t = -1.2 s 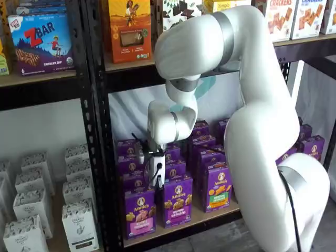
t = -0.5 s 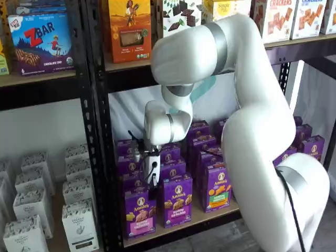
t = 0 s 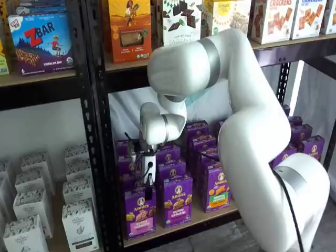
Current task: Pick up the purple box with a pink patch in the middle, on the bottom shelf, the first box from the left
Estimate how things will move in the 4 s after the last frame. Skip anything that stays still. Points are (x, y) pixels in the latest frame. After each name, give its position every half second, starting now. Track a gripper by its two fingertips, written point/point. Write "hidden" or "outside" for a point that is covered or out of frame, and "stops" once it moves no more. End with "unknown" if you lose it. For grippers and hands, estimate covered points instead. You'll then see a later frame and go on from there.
robot gripper: (149, 200)/(145, 189) (149, 205)/(146, 195) (149, 210)/(146, 199) (148, 212)/(145, 201) (148, 212)/(145, 203) stops

